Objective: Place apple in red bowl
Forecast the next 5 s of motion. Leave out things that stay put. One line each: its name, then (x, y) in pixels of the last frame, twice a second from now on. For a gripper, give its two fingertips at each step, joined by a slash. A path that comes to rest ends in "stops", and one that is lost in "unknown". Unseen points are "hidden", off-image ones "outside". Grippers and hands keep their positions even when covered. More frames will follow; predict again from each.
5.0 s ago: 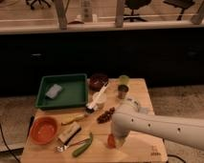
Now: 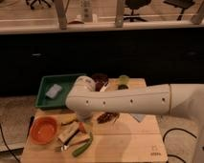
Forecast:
red apple: (84, 127) (81, 127) (78, 126) (74, 125) (71, 125) (68, 124) (65, 124) (62, 123) (58, 123) (55, 122) (52, 121)
robot's right gripper: (86, 124)/(84, 120) (82, 124)/(80, 121) (79, 121)/(78, 119) (79, 118)/(78, 116) (79, 114)/(79, 112) (74, 114)/(74, 112) (70, 113)/(70, 111) (66, 114)/(66, 112) (61, 115)/(61, 113) (58, 116)/(57, 114) (53, 116)/(53, 115)

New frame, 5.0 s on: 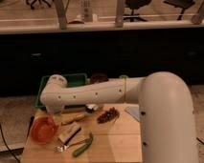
red apple: (52, 121) (52, 122) (51, 122) (51, 122) (50, 122) (50, 122) (49, 122) (49, 122) stops
robot's right gripper: (53, 116)/(53, 115) (50, 117)/(49, 116) (48, 118)/(47, 117) (47, 118)/(47, 117) (48, 118)/(47, 115) (48, 117)/(47, 115) (49, 117)/(47, 114) (48, 117)/(47, 114) (48, 117)/(46, 115) (48, 118)/(46, 115) (47, 119)/(45, 116)

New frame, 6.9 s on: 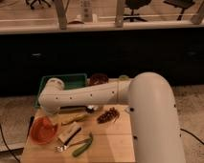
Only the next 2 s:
red apple: (47, 123) (47, 120) (47, 124) (45, 127) (41, 132)
robot's right gripper: (49, 121)/(44, 115) (53, 126)/(40, 109) stops

